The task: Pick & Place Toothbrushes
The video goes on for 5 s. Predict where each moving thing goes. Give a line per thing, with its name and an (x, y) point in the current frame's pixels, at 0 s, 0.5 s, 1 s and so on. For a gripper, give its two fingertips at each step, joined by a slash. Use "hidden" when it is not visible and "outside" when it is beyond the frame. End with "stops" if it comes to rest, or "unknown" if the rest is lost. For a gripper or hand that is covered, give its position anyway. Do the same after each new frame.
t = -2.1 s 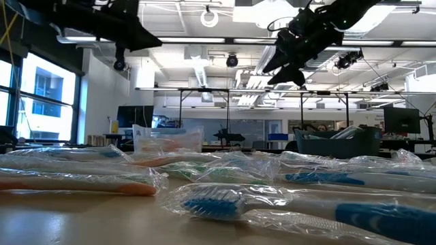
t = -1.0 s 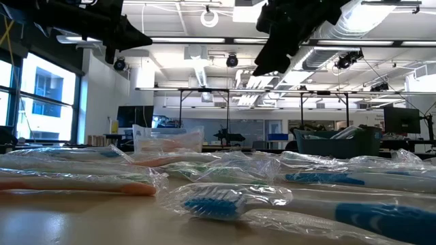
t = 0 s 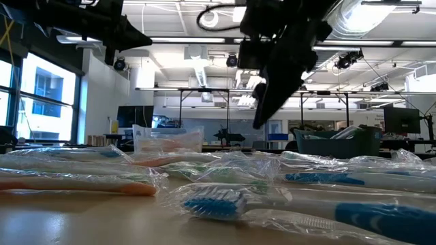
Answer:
wrapped blue toothbrush: (268, 161) (268, 161) (268, 161) (268, 160) (265, 157) (248, 143) (231, 114) (215, 67) (215, 39) stops
robot's left gripper: (152, 42)/(152, 42) (152, 43)/(152, 43) (152, 45)/(152, 45) (152, 45)/(152, 45) (152, 45)/(152, 45) (151, 49)/(151, 49) (151, 49)/(151, 49) (157, 46)/(157, 45) (177, 36)/(178, 23) (192, 18)/(192, 4) (206, 16)/(206, 1)
robot's right gripper: (262, 120)/(256, 127) (270, 165)/(263, 164) (267, 169)/(263, 167) (265, 169)/(263, 168) (265, 168)/(265, 168) (250, 148)/(250, 148) (230, 114)/(230, 114) (214, 68)/(214, 69) (211, 36)/(211, 36) (211, 34)/(211, 35) (210, 32)/(210, 32)

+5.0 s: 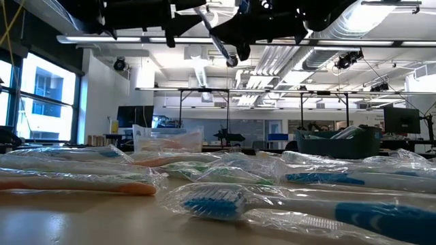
wrapped blue toothbrush: (213, 36) (214, 35) (213, 34) (203, 25) hidden hidden hidden hidden hidden hidden hidden
robot's left gripper: (206, 16)/(206, 1) (207, 13)/(208, 4) (208, 9)/(208, 8) (200, 5)/(200, 5) outside outside outside outside outside outside outside
robot's right gripper: (210, 32)/(210, 32) (210, 32)/(210, 33) (210, 31)/(210, 31) (229, 21)/(226, 35) (248, 44)/(249, 57) (249, 50)/(251, 61) stops

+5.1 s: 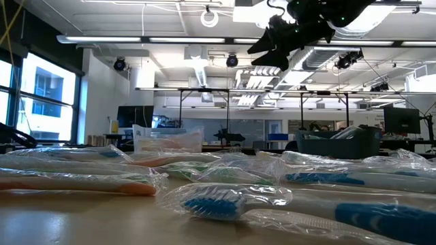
robot's left gripper: outside outside outside outside outside (44, 52)/(52, 53) (102, 69)/(106, 70) (112, 59)/(116, 60) (129, 56)/(135, 56) (143, 74)/(149, 72) (148, 88)/(153, 86)
robot's right gripper: (248, 53)/(252, 64) (248, 53)/(252, 64) (248, 53)/(252, 64) (248, 53)/(252, 64) (248, 52)/(252, 63) (248, 53)/(252, 63) (249, 55)/(253, 66) (250, 56)/(253, 66) (250, 57)/(254, 67) (251, 61)/(256, 71) (249, 63)/(254, 73)

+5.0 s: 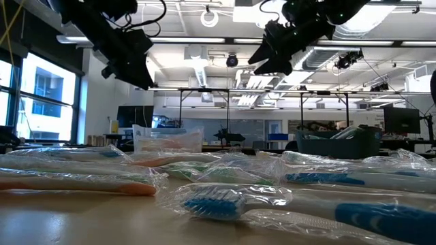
wrapped pink toothbrush: (278, 159) (278, 159) (278, 159) (278, 159) (278, 159) (278, 159) (278, 159) (278, 159) (278, 159) (278, 158) (264, 129)
robot's right gripper: (249, 63)/(254, 73) (247, 63)/(253, 73) (246, 64)/(253, 73) (246, 65)/(254, 76) (271, 88)/(281, 98) (266, 103)/(279, 110) (267, 145)/(281, 147) (258, 157)/(273, 158) (265, 161)/(269, 161) (265, 162)/(266, 162) (246, 133)/(247, 134)

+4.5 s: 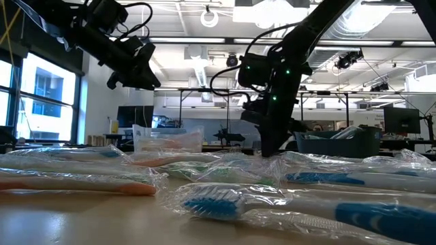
wrapped pink toothbrush: (278, 158) (264, 129) (251, 101) (242, 81) (239, 72) (237, 68) (233, 58) (230, 56) (228, 55) stops
robot's left gripper: (155, 88)/(160, 84) (155, 88)/(160, 84) (153, 87)/(159, 84) (166, 71)/(170, 66) (184, 69)/(187, 63) (201, 70)/(204, 63) (221, 63)/(225, 55) (224, 62)/(228, 51) (229, 62)/(233, 50) (233, 59)/(236, 51) (234, 57)/(235, 53)
robot's right gripper: (265, 162)/(266, 162) (246, 133)/(247, 134) (235, 89)/(235, 89) (228, 67)/(228, 67) (229, 58)/(229, 58) (226, 49)/(226, 49) (224, 39)/(224, 39) (222, 34)/(222, 35) (220, 32)/(220, 32) stops

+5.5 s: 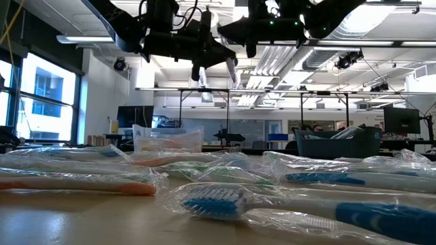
wrapped pink toothbrush: (227, 53) (227, 53) (226, 53) (215, 62) (187, 83) (171, 99) (171, 112) (172, 125) (172, 133) stops
robot's left gripper: (234, 56)/(235, 54) (234, 56)/(235, 54) (234, 55)/(234, 54) (224, 62)/(224, 61) (191, 85)/(191, 85) (173, 104)/(174, 104) (171, 121)/(171, 121) (169, 123)/(170, 123) (167, 122)/(173, 125) (171, 112)/(174, 113) (181, 107)/(181, 107)
robot's right gripper: (219, 31)/(219, 31) (219, 30)/(219, 32) (221, 24)/(222, 36) (249, 17)/(250, 31) (255, 37)/(259, 46) (257, 42)/(264, 50) stops

